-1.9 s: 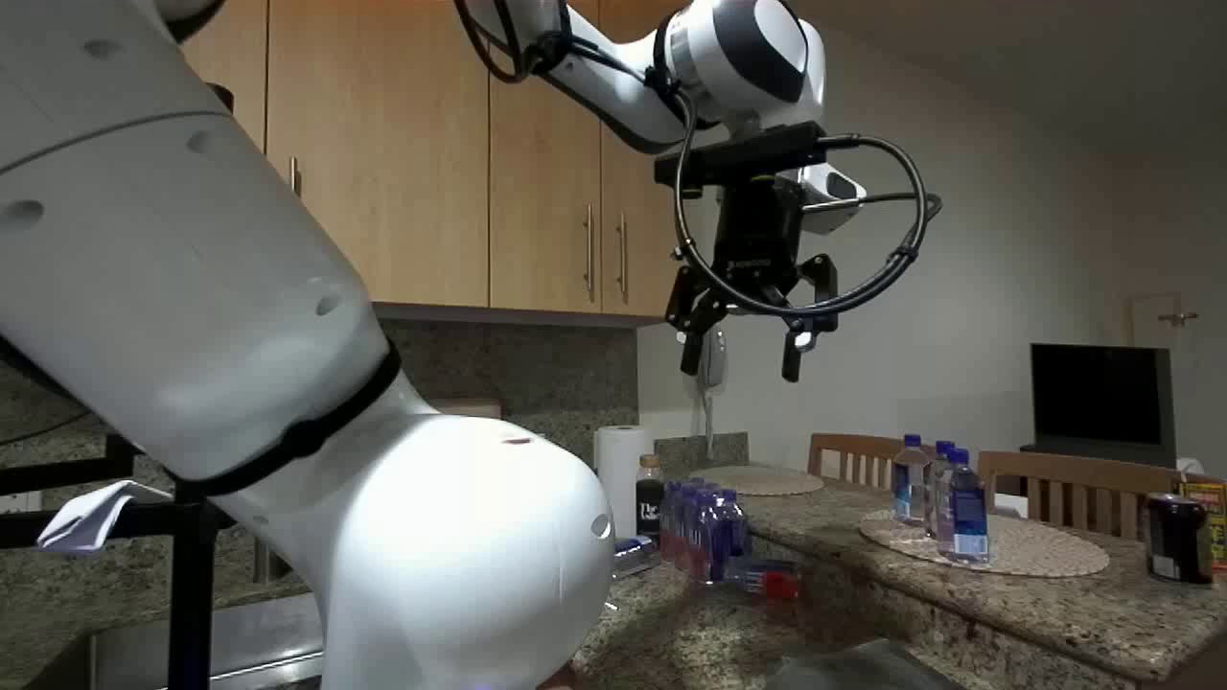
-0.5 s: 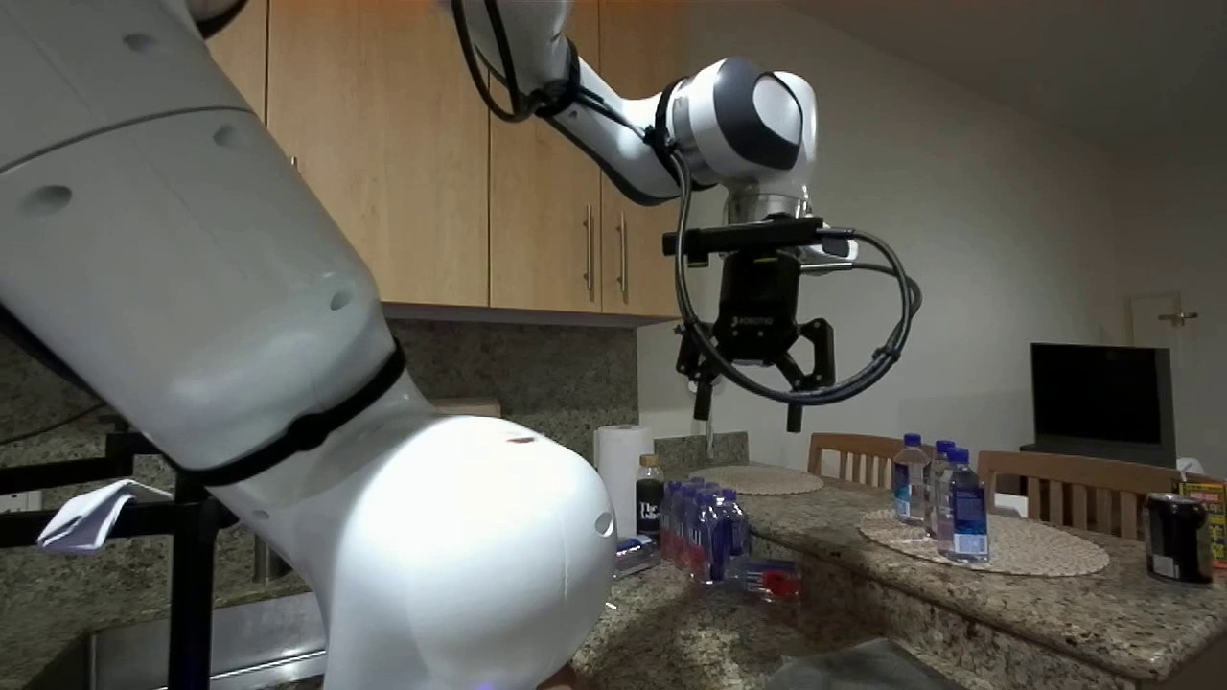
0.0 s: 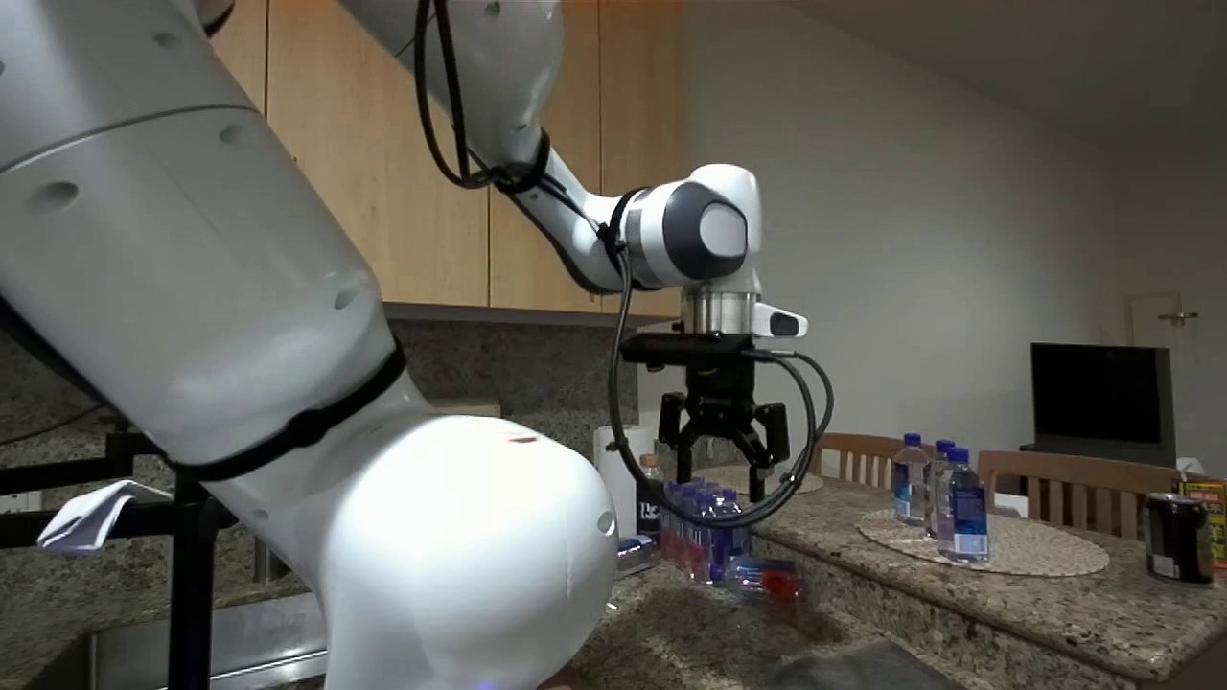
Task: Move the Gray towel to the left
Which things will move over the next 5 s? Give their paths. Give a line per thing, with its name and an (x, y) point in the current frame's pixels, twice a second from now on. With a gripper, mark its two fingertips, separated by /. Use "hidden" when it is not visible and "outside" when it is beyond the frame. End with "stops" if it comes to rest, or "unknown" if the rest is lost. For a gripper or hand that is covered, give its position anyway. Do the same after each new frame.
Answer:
gripper: (754, 499)/(688, 483) (756, 520)/(693, 503) (755, 525)/(691, 510) (758, 560)/(695, 550) (760, 611)/(702, 609) (752, 623)/(702, 618) (760, 641)/(714, 636) (777, 659)/(729, 657) (810, 688)/(760, 686) outside outside

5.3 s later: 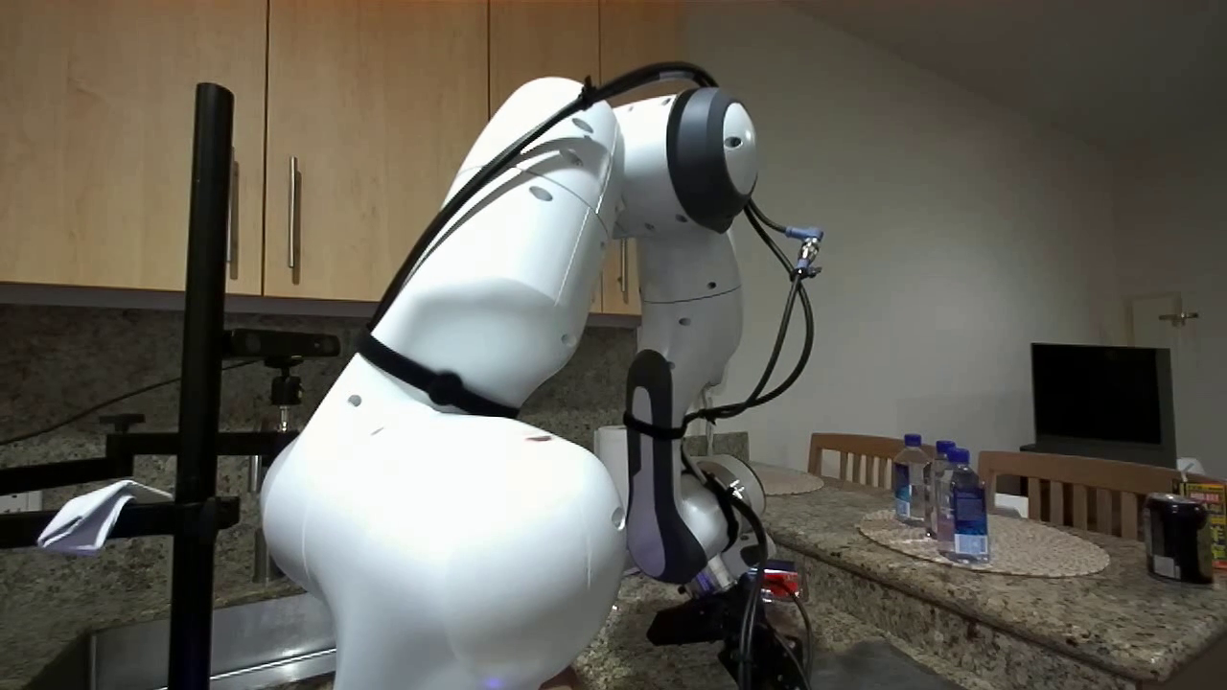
gray towel: (867, 678) (859, 673) (844, 652) (823, 624) (773, 615) (723, 604) (684, 579) (684, 582) (686, 596) (687, 610) (688, 617)
gripper: outside outside/(785, 688) (787, 578)/(780, 578) (781, 532)/(775, 533) (721, 511)/(715, 511) (683, 460)/(678, 460) (657, 441)/(652, 441) (676, 460)/(671, 460) (678, 514)/(671, 513) (693, 517)/(663, 516) (707, 490)/(659, 483)

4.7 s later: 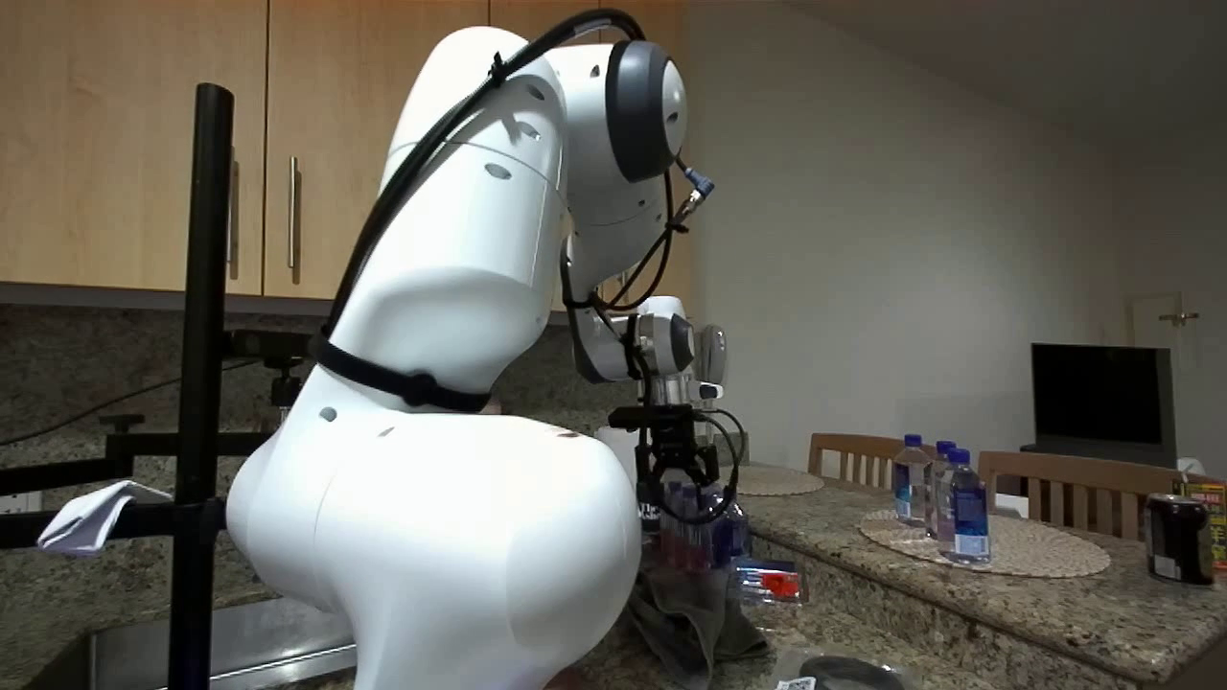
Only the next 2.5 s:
gripper: (701, 508)/(661, 504) (711, 475)/(660, 464) (773, 475)/(711, 468) (871, 472)/(798, 476) (901, 440)/(821, 444) (896, 430)/(823, 427)

